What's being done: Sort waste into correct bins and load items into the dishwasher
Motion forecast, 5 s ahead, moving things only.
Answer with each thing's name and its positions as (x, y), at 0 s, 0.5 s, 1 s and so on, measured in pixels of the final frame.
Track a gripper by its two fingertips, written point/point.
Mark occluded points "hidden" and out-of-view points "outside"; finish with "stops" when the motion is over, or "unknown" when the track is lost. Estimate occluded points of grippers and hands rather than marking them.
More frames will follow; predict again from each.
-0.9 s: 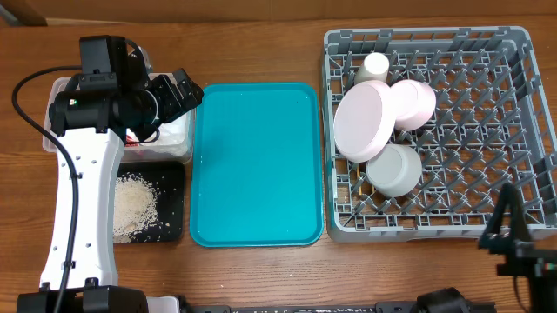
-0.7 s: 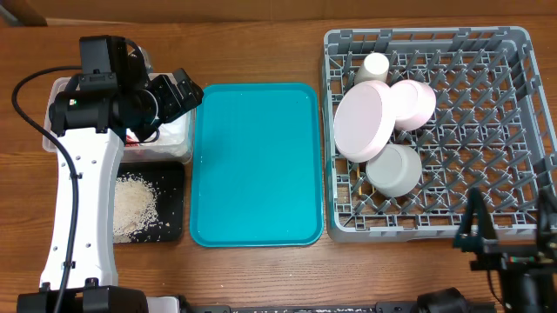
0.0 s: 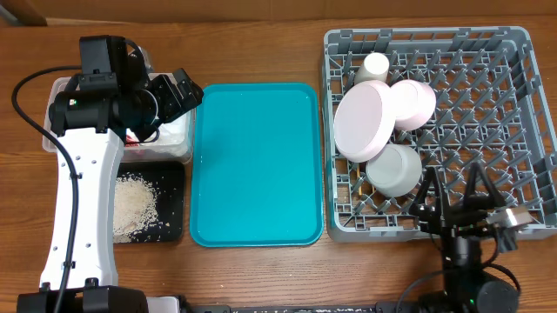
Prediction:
robot's left gripper: (166, 116)/(202, 92) (166, 116)/(202, 92) (166, 116)/(202, 92) (166, 116)/(202, 92) (166, 116)/(202, 92) (166, 116)/(202, 91) (127, 128)/(174, 107) (134, 197)/(179, 183) (139, 172)/(181, 171) (155, 183)/(196, 179) (156, 182)/(203, 186)
robot's right gripper: (431, 167)/(474, 163) (408, 170)/(446, 171) (388, 181)/(431, 174) stops

